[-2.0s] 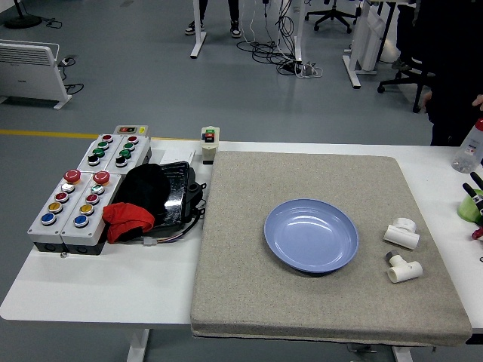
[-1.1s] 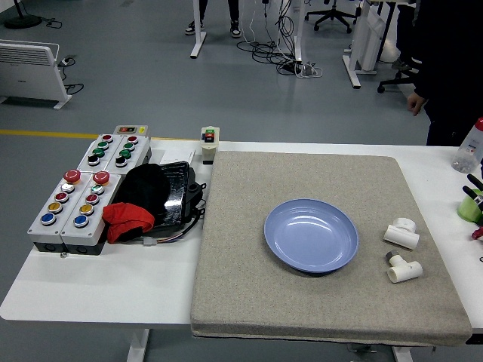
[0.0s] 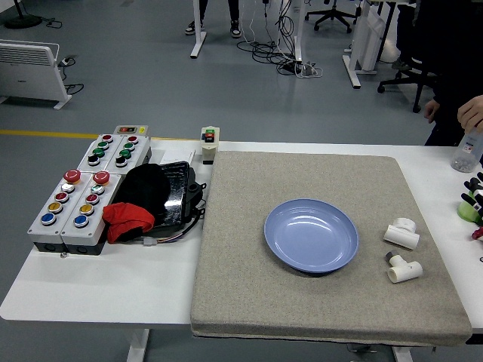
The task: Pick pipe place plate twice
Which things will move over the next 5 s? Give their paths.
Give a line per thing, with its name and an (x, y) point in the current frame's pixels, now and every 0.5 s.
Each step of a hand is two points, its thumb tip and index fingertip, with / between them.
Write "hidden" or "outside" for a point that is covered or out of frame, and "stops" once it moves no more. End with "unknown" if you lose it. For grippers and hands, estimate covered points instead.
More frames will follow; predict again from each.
white pipe tee with metal thread: (403, 268) (403, 268) (403, 268) (403, 268) (403, 268) (399, 264) (389, 255) (349, 236) (328, 234) (334, 242) (334, 242)
robot hand: (463, 195)/(465, 183) (433, 215)/(441, 188) (411, 257)/(400, 226) (398, 277)/(379, 246) (400, 278)/(382, 249) (400, 276)/(382, 252) (389, 268)/(374, 250) (348, 250)/(333, 234) (328, 247)/(310, 216) (347, 232)/(338, 182) (392, 236)/(392, 191)
human hand on the left: (429, 122)/(426, 118) (393, 123)/(388, 118) (381, 125)/(376, 121) (377, 126)/(372, 121) (380, 127)/(374, 123) (382, 128)/(377, 123) (380, 125)/(375, 121) stops
human hand on the right: (460, 121)/(459, 119) (453, 113)/(458, 128) (452, 110)/(455, 128) (452, 110)/(455, 126) (453, 107)/(459, 120) (456, 104)/(463, 116) (454, 108)/(463, 118) stops

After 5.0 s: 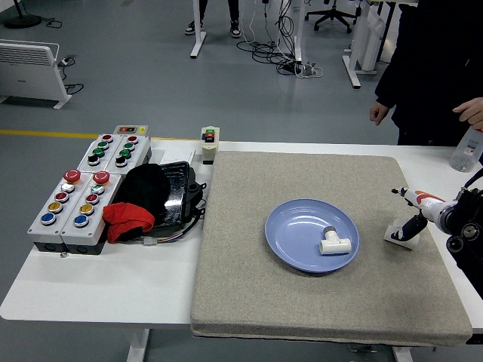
white pipe tee with wide socket: (402, 234) (402, 233) (402, 228) (372, 208) (321, 208) (296, 215) (298, 215) (298, 216) (298, 216) (298, 216) (306, 221)
robot hand: (392, 236)/(392, 191) (393, 246)/(393, 205) (395, 244)/(393, 212) (367, 223)/(361, 195) (318, 223)/(309, 195) (293, 228)/(284, 190) (302, 203)/(308, 155) (363, 150)/(379, 111) (420, 124)/(435, 98) outside outside
human hand on the left: (377, 125)/(372, 121) (385, 126)/(380, 121) outside outside outside outside outside outside (448, 124)/(442, 130) (407, 135)/(398, 138) (355, 181)/(339, 188)
human hand on the right: (453, 110)/(460, 120) (454, 109)/(461, 118) (455, 107)/(463, 113) (467, 121)/(474, 125) (476, 130)/(481, 135) (475, 129)/(481, 135) (472, 120)/(474, 129) (469, 112)/(471, 121) (468, 111)/(476, 117) (467, 109)/(475, 116) (468, 115)/(476, 120)

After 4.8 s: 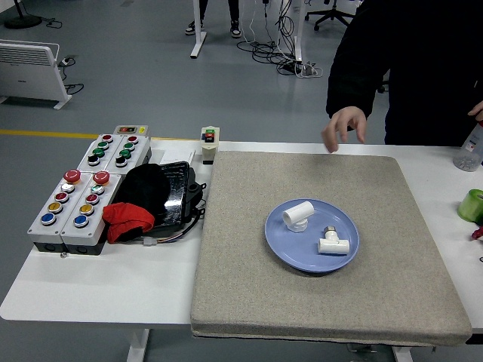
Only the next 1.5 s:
white pipe tee with metal thread: (333, 242) (334, 242) (411, 259) (417, 280)
white pipe tee with wide socket: (298, 216) (318, 228) (395, 251) (401, 232)
human hand on the left: (362, 143)/(345, 142) (343, 238)/(331, 257) (425, 268)/(409, 268) (423, 231)/(404, 238)

